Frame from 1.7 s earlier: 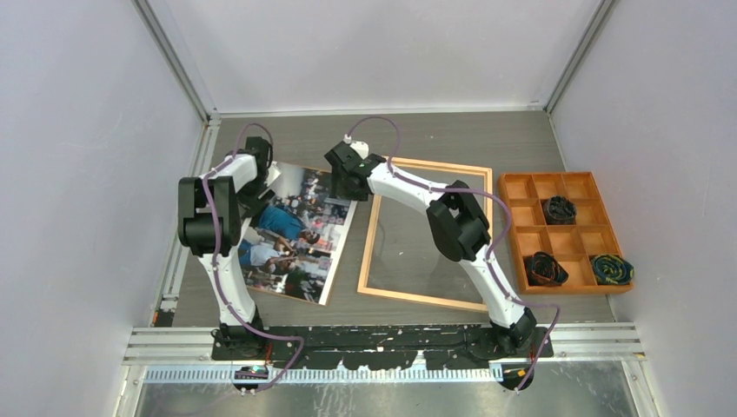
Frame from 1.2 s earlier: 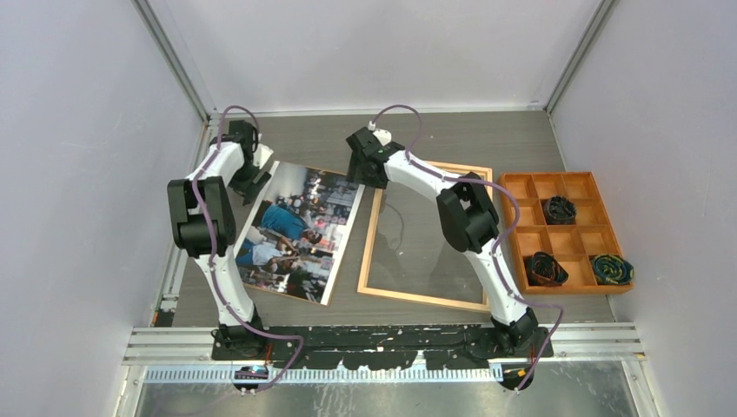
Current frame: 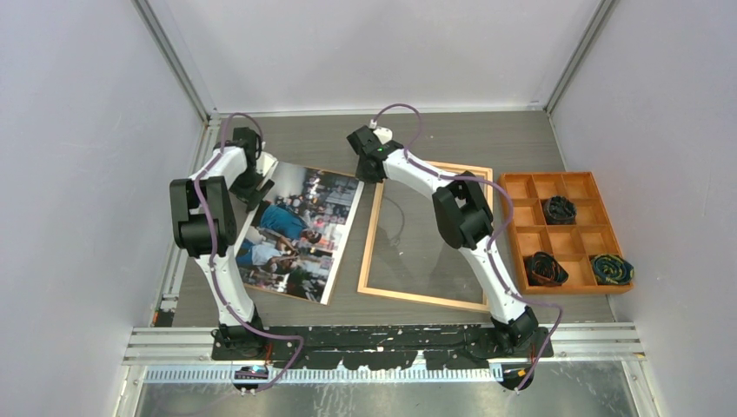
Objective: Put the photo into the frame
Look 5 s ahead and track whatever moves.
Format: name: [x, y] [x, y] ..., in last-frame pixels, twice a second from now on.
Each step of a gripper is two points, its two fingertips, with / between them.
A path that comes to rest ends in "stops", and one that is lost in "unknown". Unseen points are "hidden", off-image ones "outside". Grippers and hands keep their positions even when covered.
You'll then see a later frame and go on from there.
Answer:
robot's right gripper: [365, 180]/[365, 180] [373, 174]/[373, 174] [417, 180]/[418, 181] [348, 179]/[371, 187] [345, 198]/[367, 208] [347, 205]/[370, 215] [348, 202]/[371, 213] [352, 201]/[376, 211] [355, 185]/[375, 198] [352, 181]/[367, 195] [340, 176]/[352, 188]

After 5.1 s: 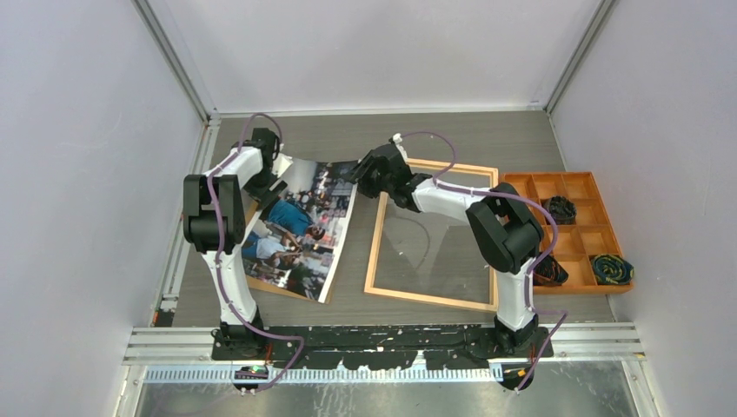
printed photo: [299, 226] [298, 222] [442, 153] [499, 181] [468, 224] [429, 234] [430, 234] [437, 234] stops
robot's left gripper: [238, 192]/[258, 209] [233, 191]/[257, 209] [229, 174]/[256, 193] [245, 190]/[270, 210] [245, 193]/[270, 212] stops
robot's right gripper: [344, 178]/[352, 185] [353, 175]/[353, 175] [479, 102]/[479, 102] [477, 105]/[477, 105] [423, 167]/[423, 167] [411, 166]/[411, 166] [422, 163]/[422, 163] [425, 166]/[425, 166] [429, 173]/[429, 173] [425, 170]/[425, 170] [402, 178]/[433, 180]

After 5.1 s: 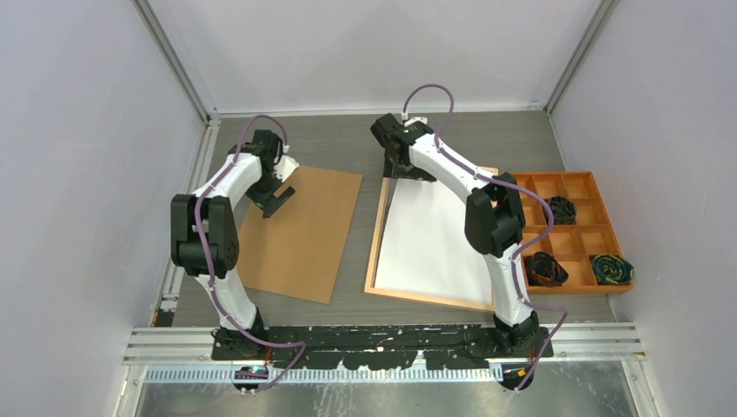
brown backing board: [297, 232] [297, 232] [297, 232] [297, 232] [294, 228] [285, 220] [292, 208] [303, 196] [315, 184] [313, 180] [308, 180]
robot's left gripper: [241, 195]/[265, 216] [240, 195]/[264, 215] [215, 197]/[243, 213] [199, 211]/[227, 221] [216, 212]/[242, 223] [213, 214]/[237, 224] [218, 214]/[242, 224] [231, 212]/[257, 221] [263, 204]/[282, 228] [277, 221]/[288, 254] [288, 223]/[290, 227]
robot's right gripper: [400, 177]/[431, 180] [399, 173]/[430, 179] [365, 188]/[394, 194] [336, 206]/[364, 214] [326, 207]/[351, 220] [322, 185]/[340, 203] [297, 169]/[305, 188] [314, 196]/[316, 198] [340, 176]/[340, 176] [340, 177]/[340, 177] [332, 171]/[343, 189]

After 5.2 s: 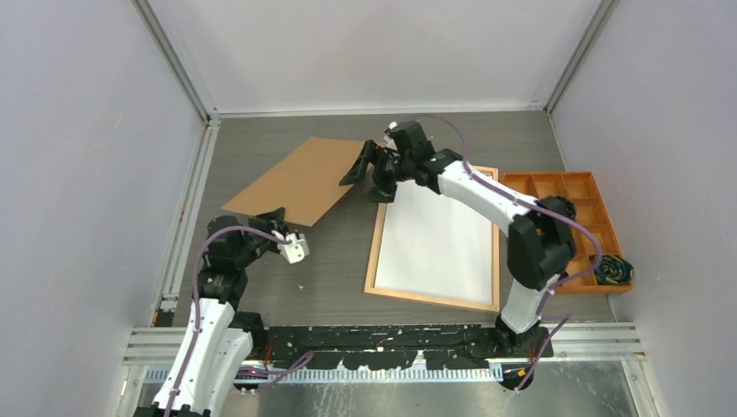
brown backing board: [306, 180] [303, 186] [299, 197] [297, 193] [296, 175] [307, 165] [323, 167] [337, 172] [364, 176] [435, 187] [487, 210]
robot's left gripper: [283, 209]/[284, 211] [280, 208]/[281, 210] [281, 215]/[281, 217] [281, 215]/[281, 217] [270, 150]/[285, 190] [243, 129]/[271, 166] [226, 150]/[245, 175] [272, 159]/[285, 182] [277, 168]/[288, 188] [311, 175]/[324, 192] [370, 183]/[383, 194]
robot's right gripper: [342, 183]/[362, 198] [376, 233]/[392, 202] [364, 222]/[373, 188] [350, 220]/[352, 211] [344, 194]/[344, 194] [353, 191]/[354, 191] [357, 196]/[358, 196] [365, 197]/[365, 197] [394, 181]/[394, 181] [465, 190]/[465, 191] [503, 233]/[503, 233]

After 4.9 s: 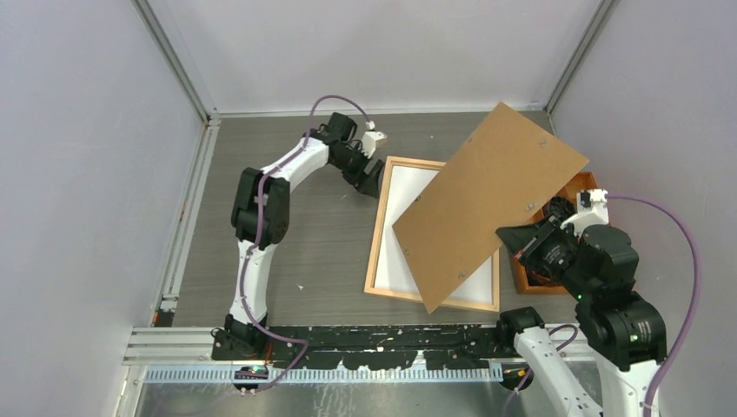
printed photo: [436, 233] [436, 233] [413, 227] [379, 219] [366, 219] [360, 219] [360, 219] [360, 219] [360, 218] [356, 215] [360, 210]
wooden picture frame: [436, 233] [436, 233] [413, 227] [379, 219] [366, 219] [360, 219] [360, 219] [360, 219] [360, 218] [356, 215] [360, 210]
brown backing board: [486, 206] [483, 217] [456, 212] [416, 201] [381, 197] [363, 195] [360, 201] stops
robot's left gripper: [365, 183]/[378, 195] [378, 193]/[387, 199] [374, 189]/[378, 191] [325, 179]/[328, 180] [286, 169]/[303, 170] [266, 183]/[282, 187] [269, 190]/[283, 197] [277, 195]/[289, 205] [281, 202]/[292, 213] [285, 206]/[294, 218] [290, 215]/[297, 226]
robot's right gripper: [499, 228]/[500, 228] [501, 238]/[501, 238] [482, 224]/[482, 224] [445, 198]/[445, 198] [415, 187]/[415, 188] [405, 177]/[406, 177] [404, 190]/[404, 190] [403, 198]/[403, 198] [400, 196]/[401, 196] [396, 191]/[396, 191] [393, 184]/[399, 192]

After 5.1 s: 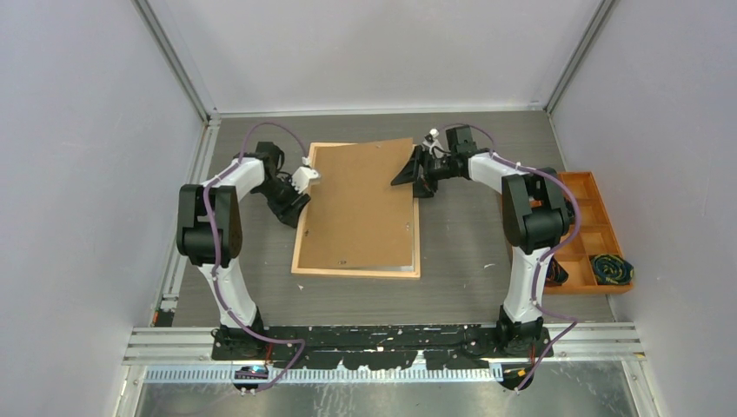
brown backing board: [358, 205] [360, 209] [360, 210] [360, 210] [360, 210] [360, 210] [362, 210] [368, 210] stops
robot's left gripper: [290, 215]/[297, 225] [282, 208]/[290, 218] [281, 208]/[289, 217] [282, 206]/[291, 214] [285, 205]/[293, 214] [289, 206]/[297, 214] [290, 206]/[298, 214] [306, 215]/[312, 223] [308, 206]/[315, 212] stops
robot's right gripper: [392, 184]/[401, 195] [394, 188]/[417, 200] [396, 193]/[422, 202] [390, 199]/[415, 206] [391, 203]/[416, 211] [386, 200]/[409, 208] [382, 198]/[406, 206] [403, 153]/[429, 162] [333, 233]/[341, 233] [327, 245]/[331, 245] [327, 241]/[329, 241]

